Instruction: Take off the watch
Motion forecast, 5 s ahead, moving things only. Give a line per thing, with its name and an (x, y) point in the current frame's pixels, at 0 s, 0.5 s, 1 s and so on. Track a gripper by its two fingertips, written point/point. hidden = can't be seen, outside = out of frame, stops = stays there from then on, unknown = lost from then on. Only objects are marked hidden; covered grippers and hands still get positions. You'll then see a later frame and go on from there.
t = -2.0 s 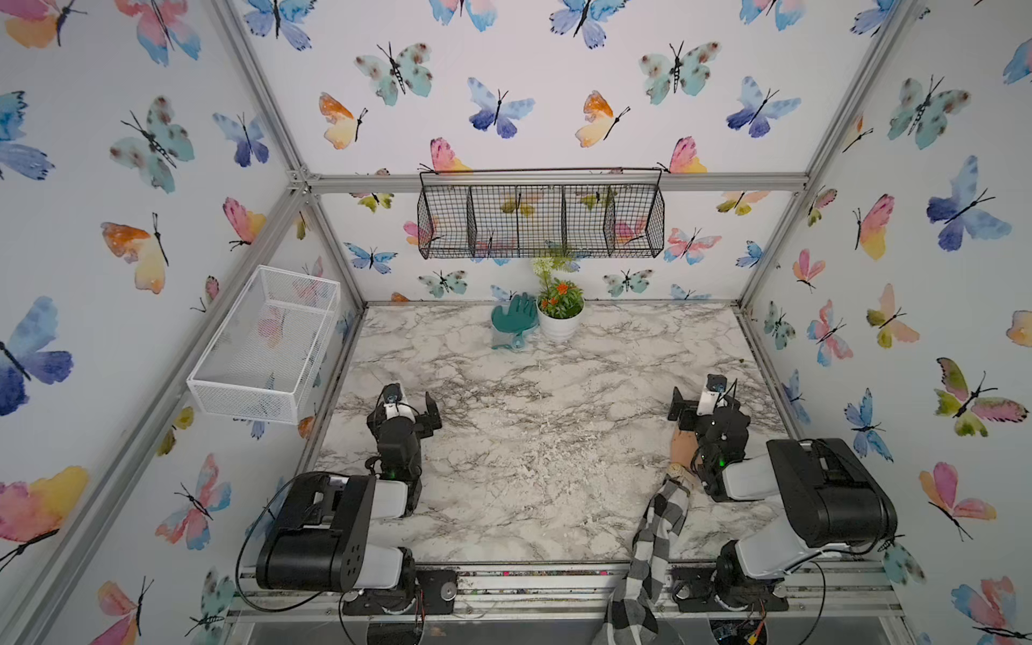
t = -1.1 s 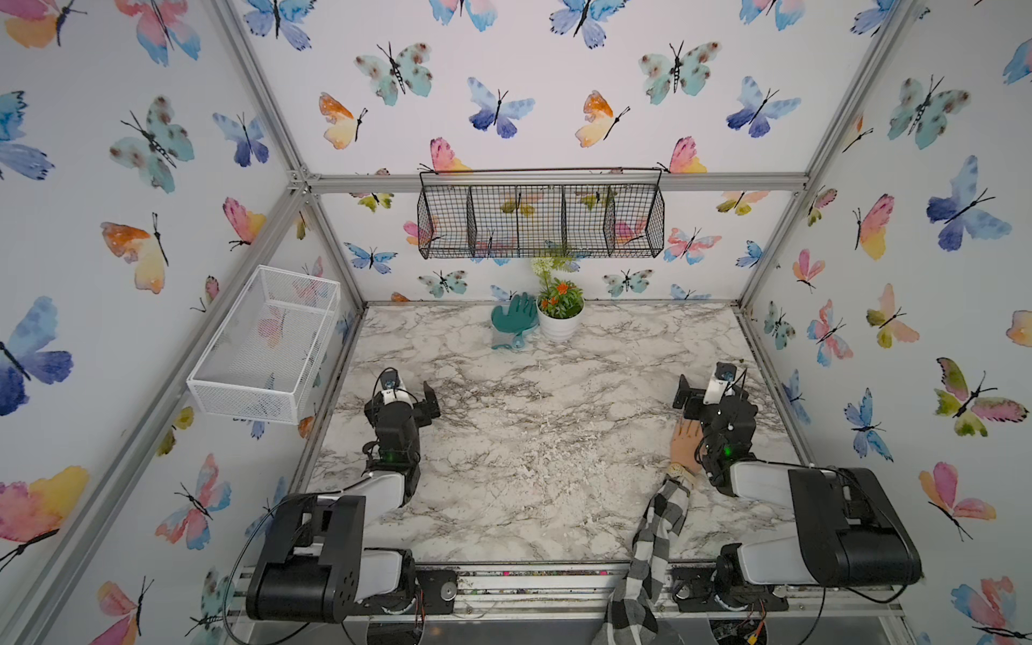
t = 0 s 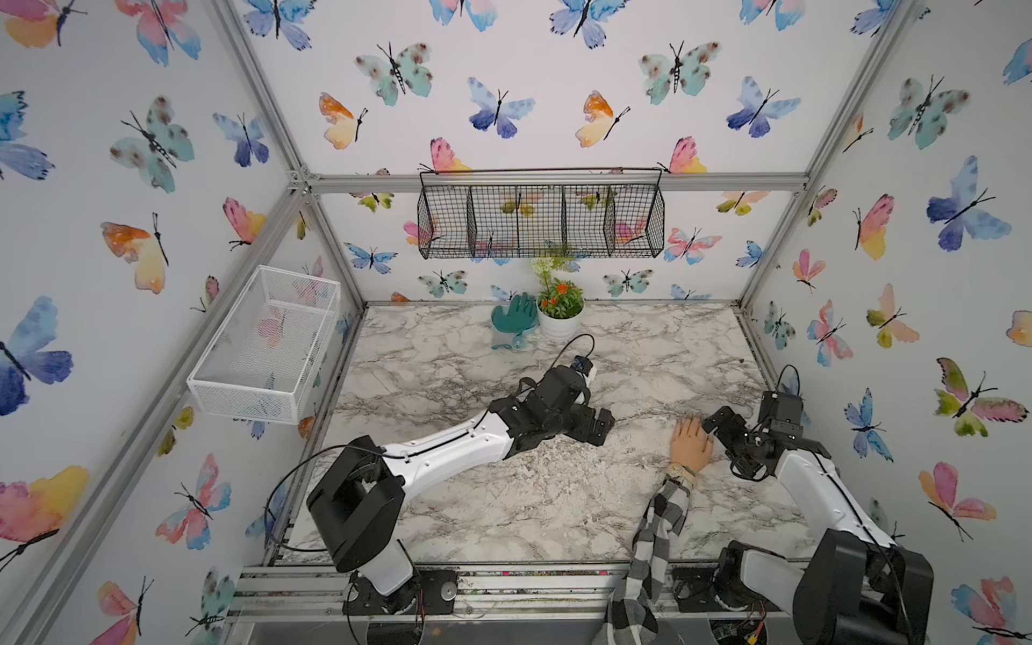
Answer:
mannequin arm with plaid sleeve: (656, 537) (656, 537) (655, 536) (651, 534) (646, 531) (636, 528) (619, 524) (588, 522) (561, 522) stops
wristwatch: (681, 474) (681, 474) (677, 473) (670, 470) (665, 466) (649, 461) (620, 456) (584, 450) (553, 448) stops
robot's left gripper: (572, 406)/(611, 421) (619, 450)/(656, 474) (622, 462)/(658, 487) (621, 464)/(657, 489) (602, 453)/(638, 474) (531, 412)/(569, 419) (512, 412)/(549, 415) (506, 407)/(544, 408) (484, 405)/(520, 399) (482, 420)/(516, 411) (500, 436)/(534, 428)
robot's right gripper: (703, 420)/(728, 451) (686, 438)/(708, 469) (680, 431)/(698, 456) (681, 441)/(689, 453) (680, 437)/(686, 445) (678, 433)/(681, 440) (626, 423)/(630, 427) (582, 417)/(590, 420) (533, 417)/(553, 423) (534, 417)/(558, 420) (547, 441)/(567, 440)

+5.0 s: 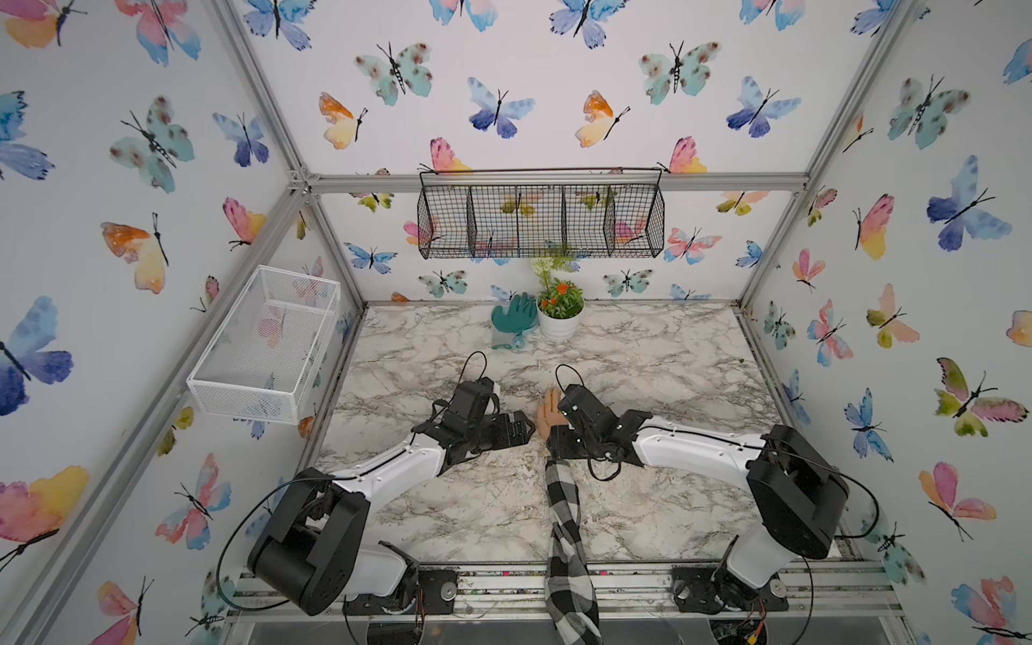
robot's left gripper: (500, 435)/(533, 428) (510, 440)/(543, 434) (514, 445)/(547, 440) (515, 446)/(549, 442) (521, 447)/(549, 444) (523, 449)/(549, 445) stops

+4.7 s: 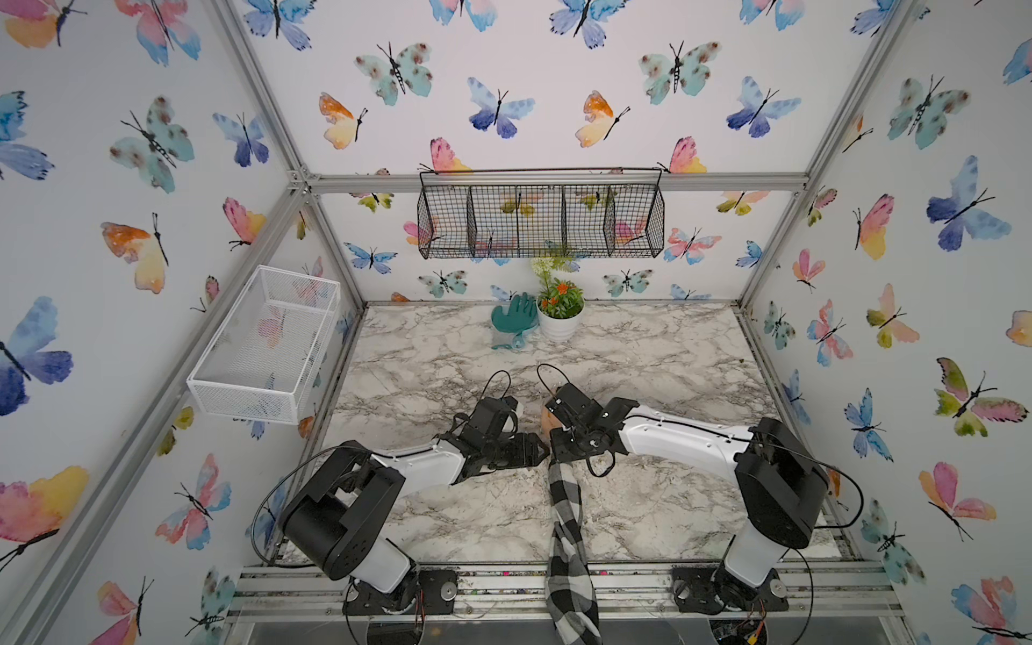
robot's right gripper: (557, 447)/(561, 447) (561, 448)/(565, 448) (559, 448)/(562, 448) (569, 448)/(581, 449) (572, 427)/(581, 428) (563, 440)/(571, 440) (560, 445)/(571, 445) stops

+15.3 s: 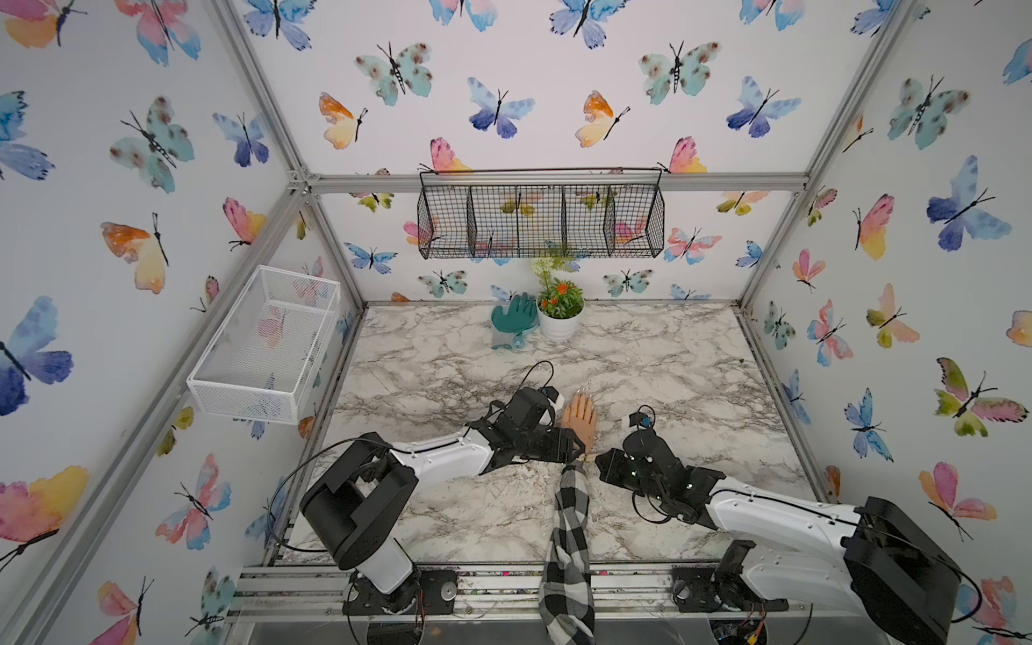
robot's left gripper: (561, 447)/(585, 449) (570, 445)/(596, 453) (559, 445)/(587, 455) (553, 444)/(581, 453) (536, 436)/(566, 440) (525, 440)/(553, 442) (533, 446)/(559, 447) (530, 453)/(556, 454) (532, 454)/(558, 455) (534, 452)/(560, 453) (546, 463)/(572, 467)
robot's right gripper: (595, 456)/(597, 457) (595, 457)/(596, 457) (595, 457)/(596, 457) (595, 456)/(595, 457) (577, 436)/(592, 441) (579, 450)/(595, 458) (571, 448)/(584, 457) (560, 436)/(570, 445) (550, 423)/(559, 430) (590, 447)/(606, 445) (586, 456)/(596, 455)

